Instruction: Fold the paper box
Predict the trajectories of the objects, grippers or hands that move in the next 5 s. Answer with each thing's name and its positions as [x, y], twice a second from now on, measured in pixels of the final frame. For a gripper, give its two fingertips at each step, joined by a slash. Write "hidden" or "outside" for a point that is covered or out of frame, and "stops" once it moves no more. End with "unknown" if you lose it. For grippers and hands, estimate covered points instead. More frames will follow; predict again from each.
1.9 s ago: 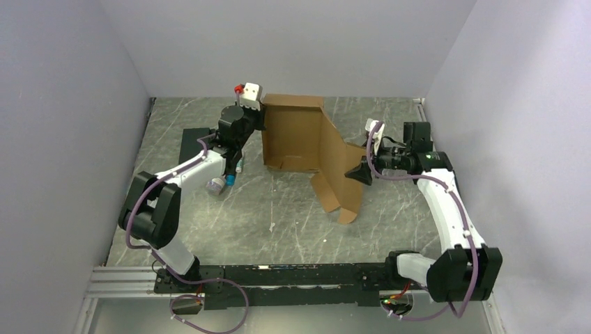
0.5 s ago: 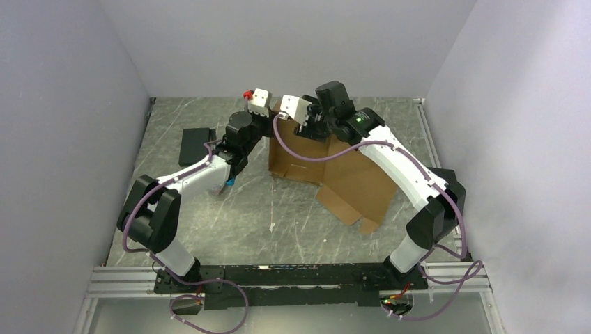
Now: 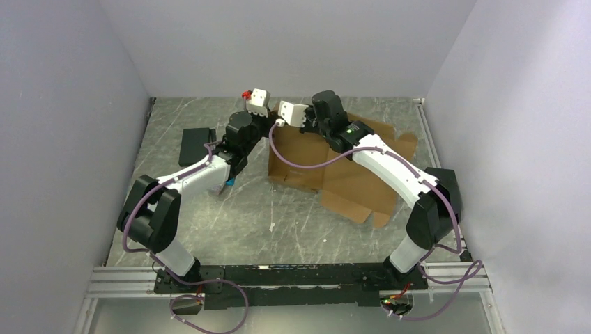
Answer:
brown cardboard box: [340, 166] [341, 164] [338, 181] [338, 190] [338, 193] stops
robot's left gripper: [277, 115]/[277, 115] [266, 120]/[281, 124] [248, 151]/[267, 153] [253, 169]/[271, 169] [258, 172]/[274, 171] [259, 173]/[275, 171] [260, 176]/[276, 174] [258, 177]/[275, 175] [250, 179]/[270, 175] [251, 180]/[269, 173] [256, 183]/[274, 178]
robot's right gripper: [316, 112]/[317, 112] [326, 114]/[326, 114] [326, 136]/[327, 136] [328, 150]/[328, 149] [325, 155]/[327, 149] [319, 158]/[321, 152] [319, 158]/[319, 156] [318, 158]/[323, 144] [328, 172]/[334, 149] [340, 186]/[345, 160] [341, 200]/[341, 174]

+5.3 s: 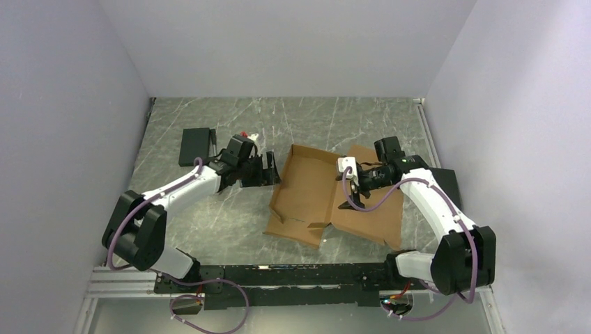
brown cardboard box: [335, 196] [335, 196] [335, 196] [335, 196] [335, 196] [335, 196] [335, 196] [335, 196] [334, 195] [330, 187] [320, 171]
robot's left gripper: [260, 184]/[280, 181] [263, 168]/[282, 167] [258, 166]/[278, 163] [264, 166]/[283, 165] [264, 164]/[285, 166] [260, 159]/[281, 158] [264, 153]/[286, 154] [267, 153]/[288, 155] [279, 162]/[290, 163] [277, 164]/[277, 164] [264, 173]/[264, 173]
robot's right gripper: [339, 207]/[336, 180] [340, 209]/[337, 183] [341, 209]/[338, 183] [341, 209]/[338, 183] [341, 209]/[338, 183] [341, 209]/[338, 183] [341, 209]/[338, 183] [341, 209]/[338, 183] [341, 209]/[338, 183] [340, 208]/[338, 183] [336, 186]/[342, 164]

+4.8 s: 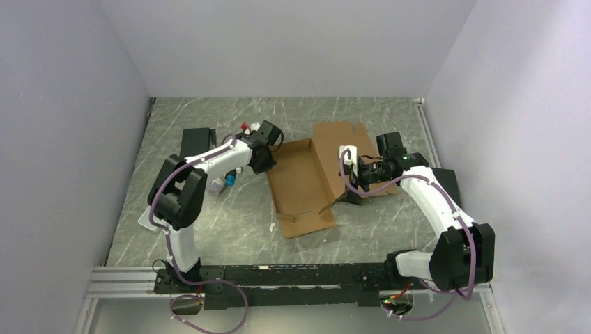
brown cardboard box: [326, 174] [318, 170] [314, 169] [313, 168] [313, 168] [313, 168] [312, 165] [309, 158] [306, 154] [303, 155] [301, 155]
robot's left gripper: [266, 170]/[266, 170] [261, 179]/[270, 173] [254, 166]/[278, 166] [245, 140]/[269, 141] [255, 125]/[275, 130] [269, 134]/[282, 140] [280, 141]/[284, 144] [272, 150]/[272, 150] [264, 169]/[264, 169] [261, 176]/[261, 176] [262, 177]/[262, 177]
robot's right gripper: [337, 199]/[339, 175] [338, 175]/[348, 156] [341, 179]/[349, 159] [342, 180]/[349, 158] [342, 180]/[350, 158] [341, 180]/[349, 159] [341, 180]/[349, 158] [341, 180]/[349, 158] [344, 166]/[360, 154] [354, 163]/[368, 162] [358, 164]/[359, 164]

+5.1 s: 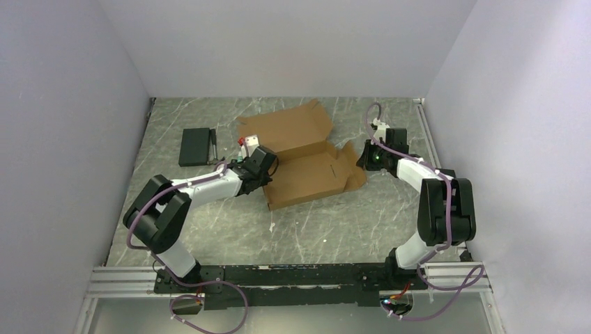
robot's right gripper: [358, 163]/[358, 163] [346, 152]/[346, 152] [336, 161]/[336, 161] [332, 170]/[337, 167] [336, 169]/[337, 168] [337, 171]/[338, 170] [340, 169]/[342, 168] [339, 169]/[343, 165] [338, 170]/[351, 159] [333, 174]/[346, 166] [330, 176]/[342, 170]

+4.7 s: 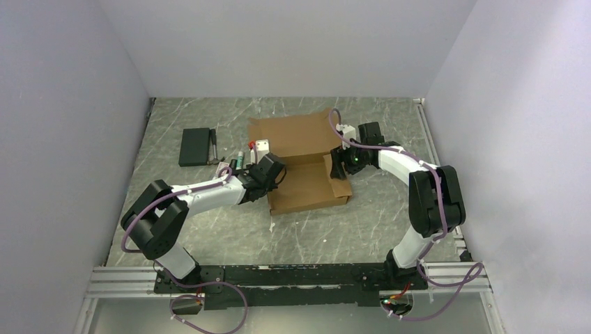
robot's right gripper: [331, 176]/[342, 170] [333, 175]/[340, 172] [329, 177]/[341, 172] [329, 178]/[340, 174] [332, 178]/[341, 172] [328, 183]/[339, 174] [331, 191]/[341, 180] [335, 193]/[343, 183] [341, 182]/[341, 181] [339, 180]/[347, 174] [342, 172]/[342, 171]

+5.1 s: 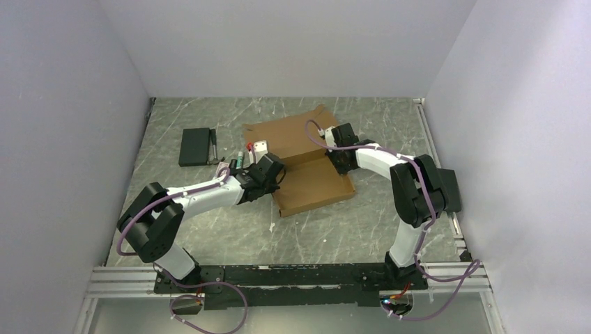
robot's left gripper: [271, 183]/[271, 183] [266, 183]/[276, 181] [259, 176]/[283, 176] [231, 170]/[254, 169] [216, 179]/[242, 173] [214, 182]/[239, 171] [207, 187]/[229, 173] [205, 186]/[220, 172] [207, 184]/[220, 171] [211, 187]/[223, 175] [210, 187]/[222, 176]
robot's right gripper: [341, 170]/[342, 170] [338, 170]/[351, 163] stops

